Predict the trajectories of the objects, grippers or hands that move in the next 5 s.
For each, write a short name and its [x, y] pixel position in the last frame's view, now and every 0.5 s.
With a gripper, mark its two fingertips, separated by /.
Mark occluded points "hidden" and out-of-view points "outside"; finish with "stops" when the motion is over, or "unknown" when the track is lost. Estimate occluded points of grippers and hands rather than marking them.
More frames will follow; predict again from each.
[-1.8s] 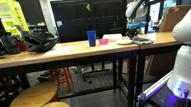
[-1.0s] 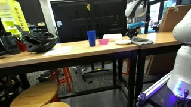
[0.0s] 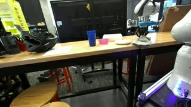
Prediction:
grey cloth: [142, 41] [144, 41] [148, 40] [151, 39] [152, 38] [151, 38] [150, 38] [149, 37] [147, 37] [145, 38] [144, 38]
gripper: [141, 41]/[140, 41] [146, 41]/[145, 41] [152, 40]/[151, 40] [154, 40]/[153, 40] [155, 40]/[154, 39] [154, 39]/[153, 39] [152, 39]/[151, 39] [149, 38]/[149, 38] [147, 38]/[146, 38] [145, 38]/[144, 38] [143, 38]/[142, 38]

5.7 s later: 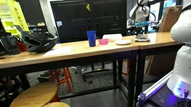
grey cloth: [142, 38] [139, 39] [135, 39] [132, 39] [130, 38] [128, 38] [128, 37] [131, 37] [134, 36] [138, 36] [141, 36]
gripper: [139, 38]/[138, 39] [135, 39]/[134, 39] [129, 39]/[129, 39] [126, 39]/[126, 39] [124, 39]/[123, 39] [123, 39]/[122, 39] [126, 38]/[126, 38] [133, 37]/[133, 37] [137, 36]/[137, 36] [142, 36]/[141, 36] [146, 36]/[145, 36]

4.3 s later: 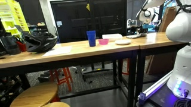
grey cloth: [136, 36] [140, 36] [144, 36] [148, 36] [151, 36] [152, 36] stops
gripper: [140, 36]/[140, 36] [145, 36]/[144, 36] [149, 36]/[148, 36] [153, 37]/[153, 37] [157, 37]/[156, 37] [158, 37]/[158, 37] [159, 37]/[158, 37] [157, 38]/[156, 38] [157, 38]/[156, 38] [159, 38]/[158, 39] [159, 38]/[158, 38]

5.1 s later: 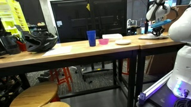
grey cloth: [153, 37] [155, 37] [156, 37] [157, 38] [156, 38] [155, 39] [154, 39] [152, 39] [150, 40] [147, 40] [146, 41]
gripper: [159, 38]/[158, 38] [161, 39]/[161, 39] [164, 39]/[163, 39] [166, 39]/[165, 40] [165, 40]/[164, 40] [160, 41]/[159, 41] [160, 41]/[159, 41] [156, 40]/[155, 40] [153, 40]/[152, 40] [150, 41]/[149, 42] [148, 41]/[148, 41]

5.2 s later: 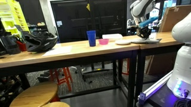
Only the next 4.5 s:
grey cloth: [146, 41] [144, 41] [139, 40] [135, 39] [131, 38] [128, 37] [135, 36] [144, 35] stops
gripper: [148, 41]/[147, 41] [145, 42]/[144, 42] [139, 40]/[139, 40] [137, 40]/[136, 40] [131, 38]/[131, 38] [128, 36]/[128, 36] [134, 34]/[134, 35] [148, 30]/[147, 30] [148, 30]/[148, 31] [150, 30]/[146, 31]

